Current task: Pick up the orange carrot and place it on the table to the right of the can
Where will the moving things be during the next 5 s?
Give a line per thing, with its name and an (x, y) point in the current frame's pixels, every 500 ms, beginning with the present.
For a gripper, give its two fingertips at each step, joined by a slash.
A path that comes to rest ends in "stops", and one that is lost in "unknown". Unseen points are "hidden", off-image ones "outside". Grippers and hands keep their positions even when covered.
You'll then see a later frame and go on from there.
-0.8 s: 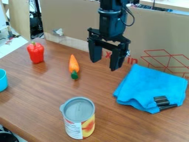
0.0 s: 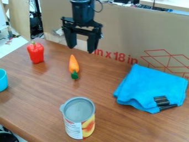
orange toy carrot: (74, 67) (74, 67) (74, 67) (74, 67) (73, 65) (74, 59) (93, 49) (126, 89) (144, 127) hidden hidden
black robot gripper: (72, 48)/(90, 53) (63, 48)/(81, 53) (63, 56)/(81, 60) (66, 65)/(83, 67) (67, 66)/(81, 67) (70, 60)/(82, 62) (89, 49)/(103, 52) (121, 89)/(138, 95) (139, 127)/(157, 129) (138, 141)/(156, 141) (130, 141)/(151, 141)

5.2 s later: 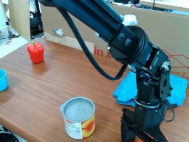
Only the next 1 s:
black robot gripper: (127, 141)/(151, 141) (119, 127)/(143, 135) (104, 83)/(126, 99)

